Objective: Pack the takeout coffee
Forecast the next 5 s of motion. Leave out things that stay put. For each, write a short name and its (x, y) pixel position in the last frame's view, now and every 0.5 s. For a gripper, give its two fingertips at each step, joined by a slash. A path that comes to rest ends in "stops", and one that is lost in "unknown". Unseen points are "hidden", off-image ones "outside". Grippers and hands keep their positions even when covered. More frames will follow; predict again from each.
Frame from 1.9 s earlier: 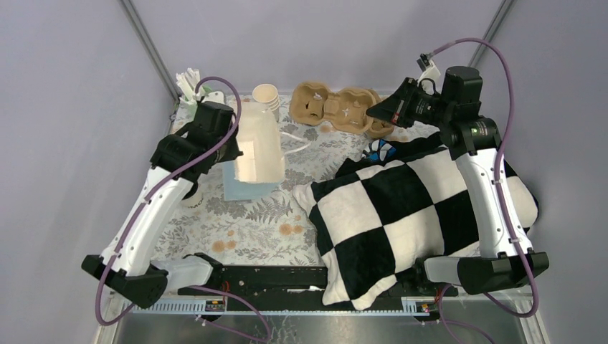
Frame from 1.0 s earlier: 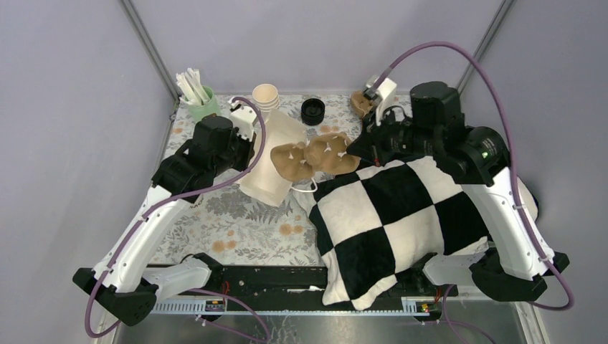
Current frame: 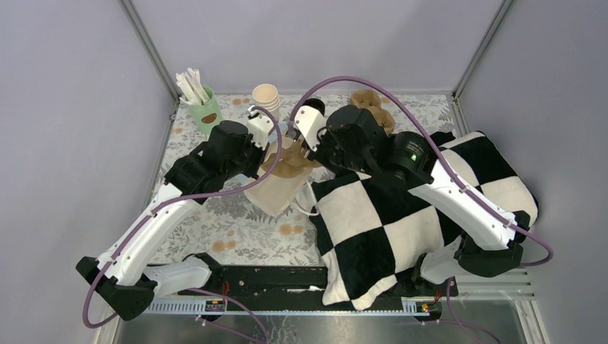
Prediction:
brown cardboard cup carrier: (290, 161) (283, 168) (279, 171) (277, 172) (279, 173) (284, 173) (284, 173) (280, 170) stops
robot's right gripper: (315, 150)/(315, 150) (300, 161)/(300, 161) (292, 163)/(292, 163) (290, 166)/(290, 166) (293, 165)/(293, 165) (304, 170)/(304, 170) (297, 168)/(297, 168) (290, 166)/(290, 165) (289, 163)/(291, 157) (293, 164)/(301, 149) (294, 152)/(302, 141)

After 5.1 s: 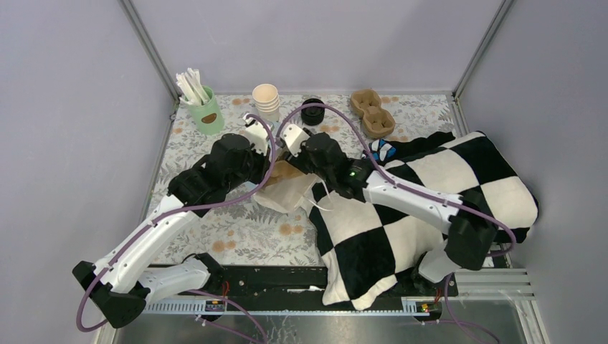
light blue paper bag: (278, 168) (278, 168) (278, 167) (275, 163) (273, 161) (273, 160) (272, 161) (273, 161) (274, 161) (275, 159) (274, 150)
brown cardboard cup carrier: (280, 166) (280, 165) (277, 165) (273, 163) (271, 161) (270, 161) (270, 162) (271, 163) (272, 163) (273, 161) (271, 154)
robot's left gripper: (270, 164)/(270, 164) (270, 164)/(270, 164) (270, 164)/(270, 164) (269, 164)/(269, 164) (268, 163)/(268, 163) (263, 156)/(263, 156) (260, 150)/(260, 150) (260, 150)/(260, 150) (259, 151)/(259, 151) (258, 152)/(258, 152) (251, 144)/(251, 144)
robot's right gripper: (297, 154)/(307, 142) (297, 175)/(312, 151) (291, 155)/(305, 141) (292, 144)/(301, 137) (292, 145)/(304, 137) (285, 143)/(311, 130) (319, 135)/(347, 139) (311, 148)/(335, 153) (313, 148)/(341, 152) (307, 147)/(332, 152) (302, 127)/(302, 127)

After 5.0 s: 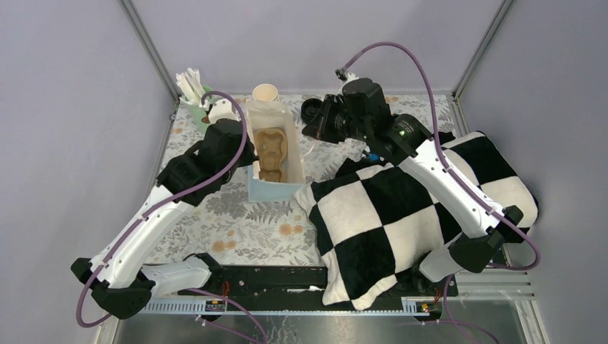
light blue paper bag: (275, 152) (264, 136) (255, 143) (253, 161) (263, 166) (250, 144) (254, 157) (257, 156) (253, 153) (249, 149) (267, 159)
brown cardboard cup carrier: (271, 156) (268, 141) (257, 148) (253, 164) (269, 170) (257, 148) (257, 162) (258, 162) (256, 159) (251, 156) (273, 164)
robot's left gripper: (252, 145)/(252, 145) (237, 125)/(237, 125) (231, 160)/(231, 160) (222, 135)/(222, 135) (236, 171)/(236, 171) (223, 146)/(223, 146) (232, 152)/(232, 152) (232, 144)/(232, 144) (238, 151)/(238, 151) (225, 139)/(225, 139) (229, 165)/(235, 158)
robot's right gripper: (304, 131)/(304, 131) (290, 95)/(290, 95) (285, 128)/(285, 128) (281, 108)/(281, 108) (286, 145)/(286, 145) (273, 114)/(273, 114) (274, 127)/(274, 127) (288, 124)/(288, 124) (268, 109)/(268, 109) (264, 95)/(264, 95) (266, 117)/(266, 117)

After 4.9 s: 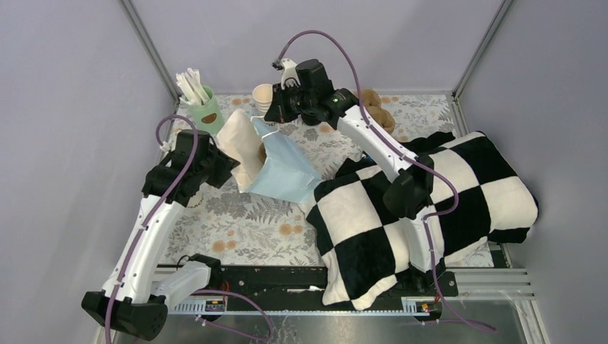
light blue paper bag: (269, 162) (261, 150) (263, 145) (267, 144) (263, 144) (264, 145) stops
brown cardboard cup carrier: (275, 166) (268, 155) (269, 151) (273, 150) (270, 149) hidden (271, 156) stops
robot's left gripper: (231, 172)/(237, 162) (218, 152)/(232, 137) (219, 170)/(239, 149) (255, 185)/(264, 158) (256, 162)/(257, 158) (227, 149)/(231, 144) (208, 151)/(232, 134) (168, 180)/(192, 158) (163, 184)/(188, 167) (169, 193)/(191, 178) (171, 191)/(192, 178)
robot's right gripper: (266, 117)/(266, 117) (258, 101)/(258, 101) (276, 108)/(276, 108) (281, 104)/(281, 104) (278, 108)/(278, 108) (285, 113)/(285, 113) (279, 120)/(303, 119) (307, 127)/(333, 116) (323, 144)/(348, 130) (324, 147)/(349, 132) (324, 149)/(348, 134)

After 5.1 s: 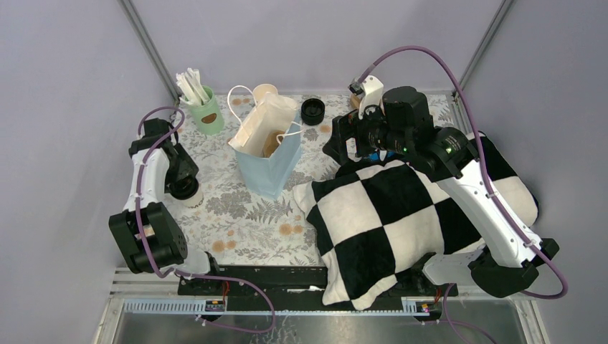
coffee cup with black lid: (187, 190) (197, 197) (237, 211) (265, 220) (275, 224) stops
robot's left gripper: (172, 191)/(192, 178) (183, 196)/(202, 184) (225, 205)/(246, 196) (259, 222)/(282, 219) (262, 215)/(292, 212) (230, 194)/(261, 188) (176, 175)/(203, 154) (169, 175)/(195, 154) (173, 173)/(199, 152) stops
robot's right gripper: (324, 149)/(348, 133) (324, 149)/(348, 134) (323, 156)/(346, 141) (325, 167)/(348, 152) (323, 179)/(344, 164) (294, 219)/(311, 197) (273, 232)/(286, 208) (270, 231)/(282, 209) stops

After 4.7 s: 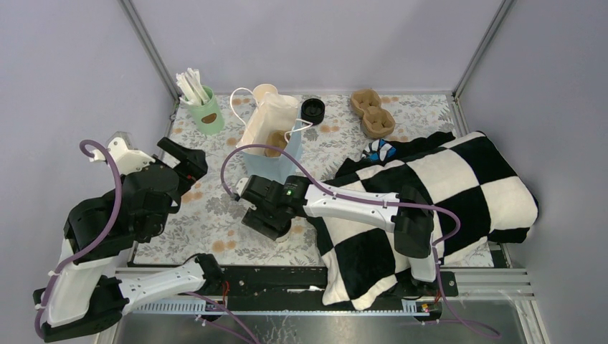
coffee cup with black lid: (275, 224) (275, 224) hidden hidden hidden hidden hidden (306, 153) (299, 154) (297, 159) (293, 161)
robot's left gripper: (176, 171)/(203, 151) (177, 172)/(203, 151) (196, 176)/(222, 157) (239, 174)/(262, 155) (263, 167)/(273, 150) (264, 154)/(266, 151) (259, 139)/(259, 139) (248, 162)/(248, 162) (243, 157)/(243, 157) (243, 163)/(243, 163) (244, 168)/(244, 168)
robot's right gripper: (270, 232)/(281, 209) (270, 230)/(280, 209) (275, 218)/(287, 197) (300, 194)/(317, 172) (321, 191)/(339, 170) (325, 186)/(341, 160) (318, 173)/(328, 145) (312, 173)/(315, 144) (306, 164)/(308, 134) (302, 182)/(301, 152) (299, 180)/(295, 153)

